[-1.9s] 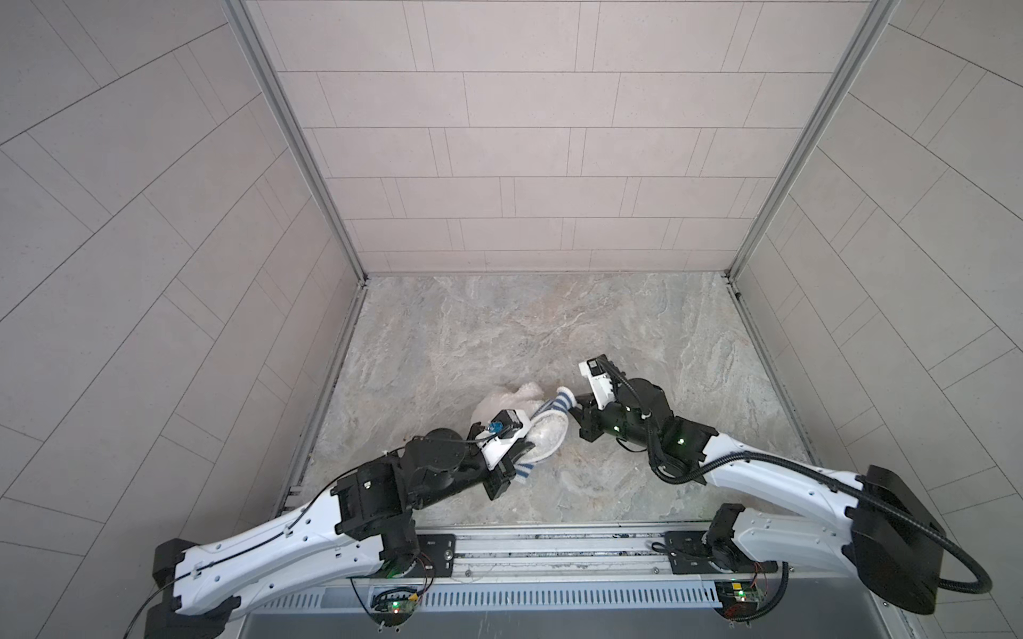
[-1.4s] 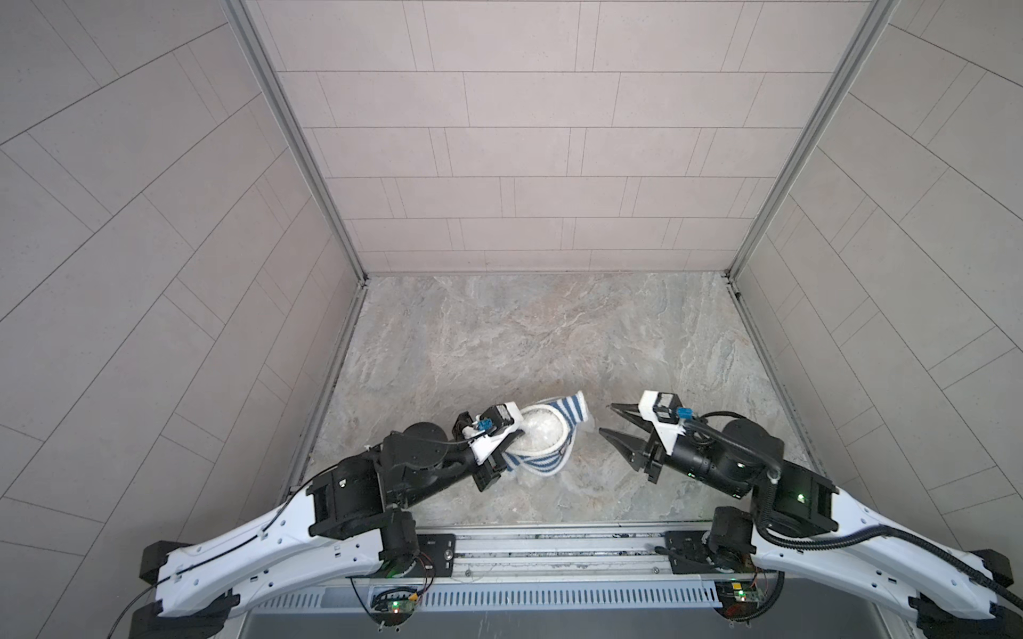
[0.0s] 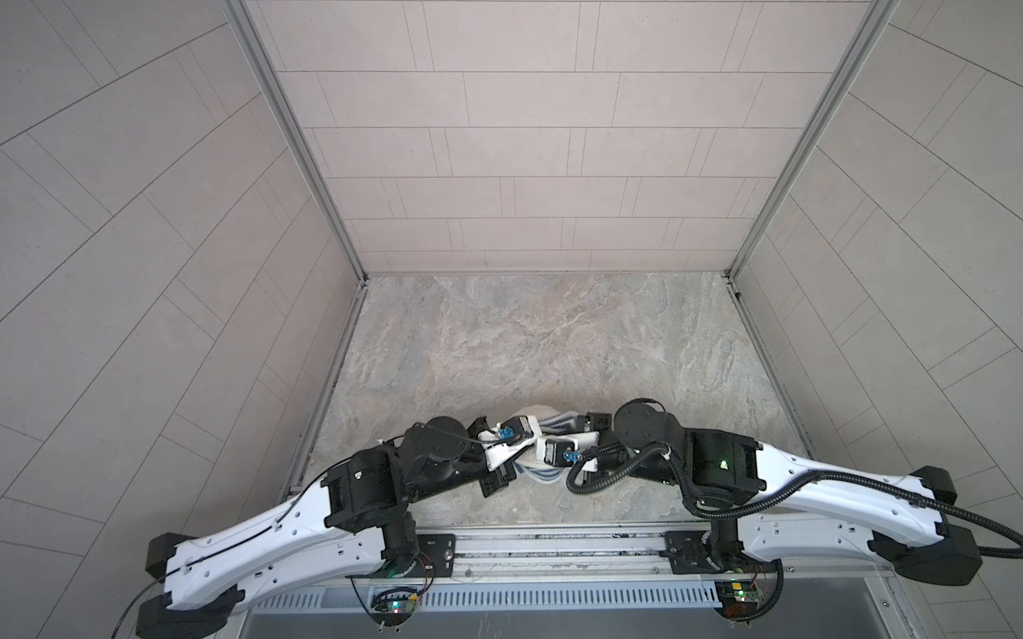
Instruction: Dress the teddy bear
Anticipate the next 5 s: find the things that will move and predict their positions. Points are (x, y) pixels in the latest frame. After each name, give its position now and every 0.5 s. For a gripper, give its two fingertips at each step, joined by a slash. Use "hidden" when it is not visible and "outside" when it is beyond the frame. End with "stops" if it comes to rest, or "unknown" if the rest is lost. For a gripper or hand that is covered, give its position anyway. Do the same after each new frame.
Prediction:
white teddy bear: (545, 438) (566, 415) (558, 412) (558, 412) (559, 409) (558, 408) (559, 407) (566, 417) stops
blue and white striped sweater: (548, 446) (571, 420) (563, 419) (563, 419) (560, 415) (557, 412) (556, 412) (565, 424) (573, 436) (574, 437) (568, 430)
left gripper: (527, 438)/(531, 443) (507, 414)/(528, 443) (525, 424)/(535, 434) (530, 419)/(544, 425) (528, 415)/(533, 419) (516, 410)/(519, 413) (518, 411)/(522, 414) (511, 407)/(527, 426) (523, 406)/(542, 438) (569, 413)/(571, 437) (561, 411)/(562, 421)
right gripper: (553, 435)/(553, 427) (589, 411)/(592, 406) (581, 402)/(584, 398) (580, 404)/(583, 399) (579, 401)/(582, 398) (578, 401)/(581, 398) (575, 407)/(578, 404) (582, 414)/(585, 410) (587, 419)/(590, 414) (581, 421)/(584, 416) (580, 419)/(586, 408)

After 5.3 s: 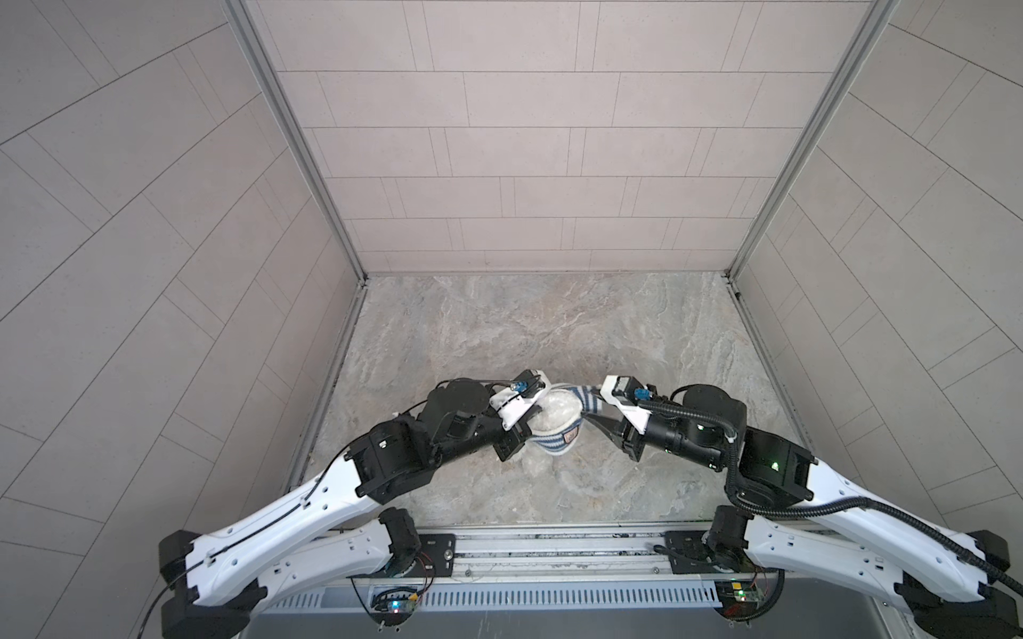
white teddy bear: (555, 415) (543, 414) (545, 419) (545, 421) (549, 417) (554, 410) (559, 404) (520, 369) (515, 393) (540, 415) (545, 419)
blue and white striped sweater: (559, 419) (551, 414) (554, 419) (555, 421) (558, 412) (562, 399) (567, 386) (534, 361) (550, 398) (582, 433) (585, 436)
left gripper: (539, 406)/(542, 411) (527, 406)/(531, 411) (529, 412)/(532, 417) (530, 415)/(534, 420) (533, 409)/(536, 415) (536, 402)/(540, 408) (540, 394)/(543, 401) (526, 379)/(531, 385) (550, 407)/(555, 412) (588, 443)/(593, 447) (591, 438)/(604, 458)
right gripper: (582, 415)/(595, 395) (601, 417)/(619, 398) (585, 420)/(597, 403) (587, 418)/(594, 405) (594, 412)/(602, 402) (602, 406)/(611, 396) (609, 401)/(620, 391) (616, 407)/(630, 391) (612, 401)/(630, 391) (615, 433)/(628, 427) (611, 447)/(625, 439)

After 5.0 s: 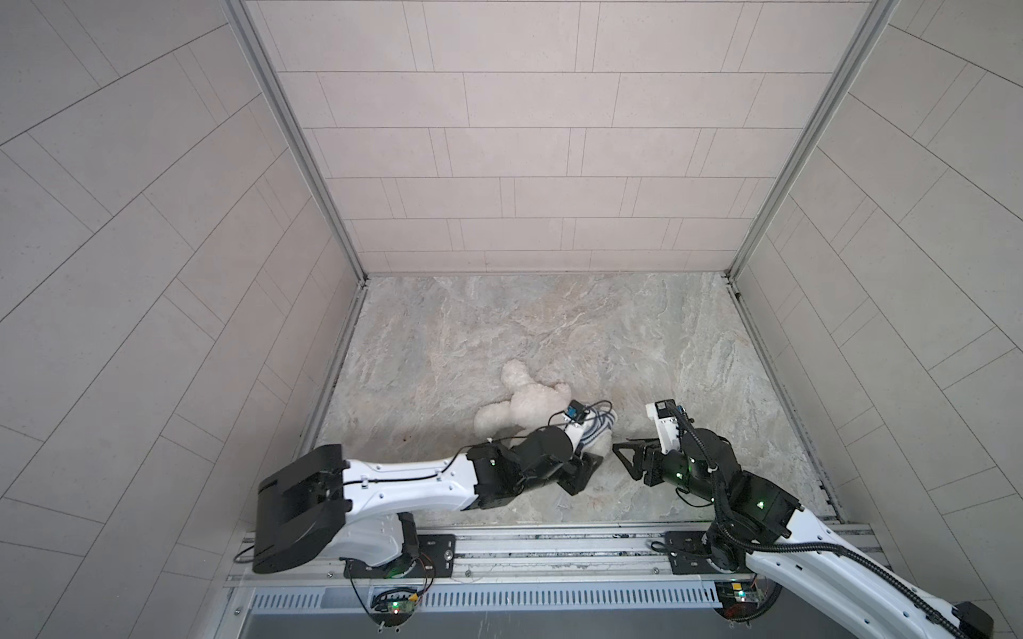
white teddy bear: (545, 419) (547, 420) (548, 422) (548, 422) (549, 422) (551, 424) (555, 427) (557, 428) (558, 429) (568, 422) (586, 402)
blue and white striped sweater: (585, 436) (583, 435) (583, 436) (585, 436) (587, 435) (587, 438) (586, 439) (574, 435) (568, 436) (575, 428) (590, 403)
left gripper: (591, 438)/(604, 458) (579, 419)/(587, 430) (587, 431)/(595, 443) (583, 430)/(590, 436) (584, 425)/(589, 430) (587, 425)/(592, 430) (579, 416)/(583, 420) (550, 403)/(554, 406) (535, 404)/(539, 407) stops
right gripper: (611, 447)/(625, 439) (595, 452)/(606, 447) (590, 450)/(599, 444) (593, 447)/(598, 444) (597, 446)/(601, 443) (597, 448)/(602, 445) (598, 451)/(603, 448) (593, 453)/(598, 450) (587, 455)/(592, 452) (584, 444)/(589, 441) (594, 412)/(599, 409)

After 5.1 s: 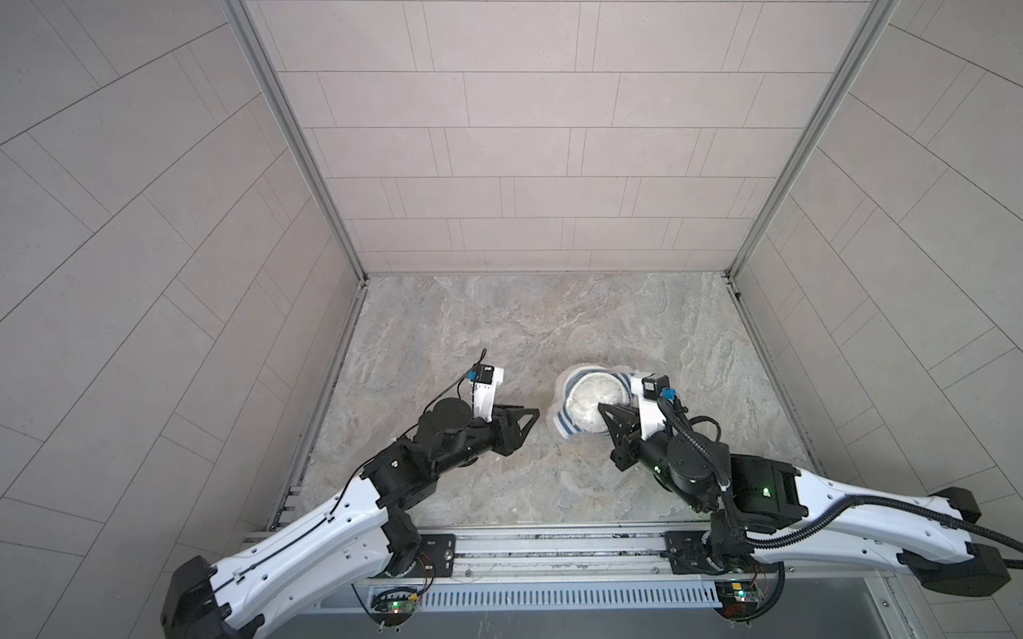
white teddy bear: (590, 398) (579, 401) (580, 401) (576, 396) (572, 399) (580, 401) (588, 395) (587, 395) (590, 391) (587, 389) (561, 389)
blue and white striped sweater: (593, 398) (582, 403) (583, 403) (577, 401) (573, 404) (581, 405) (589, 397) (588, 396) (594, 392) (592, 390) (568, 394)
left gripper: (535, 407)/(540, 414) (548, 401)/(550, 409) (553, 401)/(553, 407) (534, 400)/(536, 403) (531, 405)/(533, 408) (531, 415)/(540, 425) (536, 412)/(554, 433) (566, 404)/(580, 425) (579, 407)/(586, 421) (572, 411)/(577, 417) (544, 399)/(549, 404)

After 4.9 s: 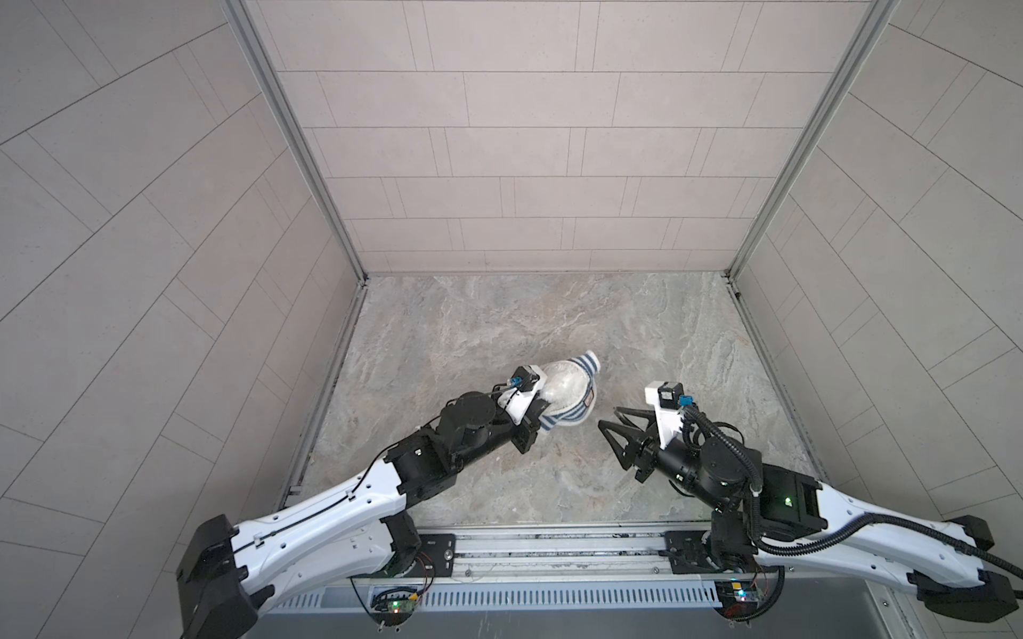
white teddy bear: (563, 388) (556, 394) (549, 399) (547, 401) (546, 401) (545, 401) (544, 404) (541, 412) (542, 421) (546, 434) (547, 452)
blue and white striped sweater: (569, 393) (563, 398) (557, 402) (555, 404) (554, 404) (553, 405) (554, 409) (548, 418) (548, 430) (549, 444) (549, 462)
left gripper: (545, 398)/(550, 403) (540, 406)/(544, 410) (534, 414)/(538, 417) (533, 417)/(536, 421) (534, 417)/(537, 422) (532, 417)/(535, 422) (530, 419)/(535, 423) (529, 424)/(533, 427) (528, 436)/(531, 439) (523, 443)/(527, 447) (518, 454)/(522, 458)
right gripper: (598, 422)/(615, 409) (591, 411)/(603, 402) (584, 400)/(590, 394) (580, 399)/(583, 393) (579, 403)/(582, 396) (581, 399)/(584, 396) (592, 406)/(594, 402) (586, 410)/(588, 405) (580, 416)/(583, 411) (582, 434)/(590, 419) (590, 456)/(602, 427)

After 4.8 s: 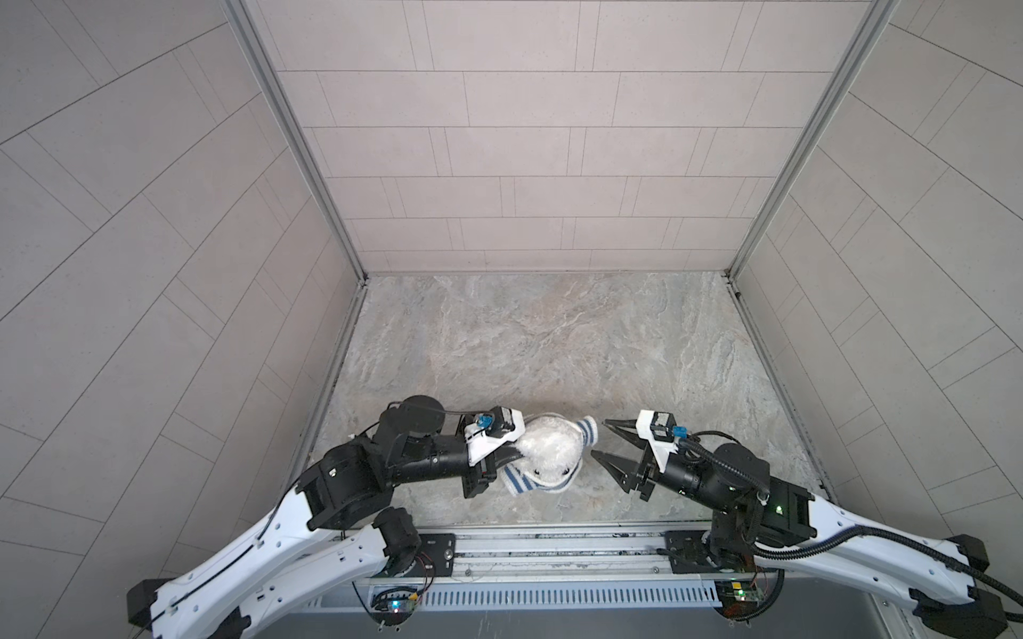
white teddy bear: (547, 447) (547, 460) (547, 458) (545, 445) (543, 422) (543, 390) (548, 377) (557, 379) (564, 380) (559, 378) (553, 378)
blue and white striped sweater: (548, 457) (550, 470) (547, 466) (546, 457) (548, 431) (556, 386) (565, 376) (574, 380) (581, 383) (575, 383) (570, 386)
left gripper: (519, 450)/(523, 455) (516, 458)/(521, 463) (513, 460)/(518, 465) (513, 442)/(518, 447) (516, 414)/(521, 419) (524, 378)/(529, 383) (531, 370)/(536, 374) (540, 374)/(544, 378) (547, 377)/(551, 380) (543, 373)/(548, 376) (536, 373)/(541, 376)
right gripper: (590, 452)/(604, 422) (590, 462)/(598, 435) (595, 449)/(596, 443) (595, 438)/(597, 430) (587, 432)/(594, 419) (569, 430)/(585, 410) (566, 419)/(581, 401) (577, 415)/(585, 402) (585, 411)/(588, 403) (581, 415)/(589, 407) (578, 426)/(594, 412)

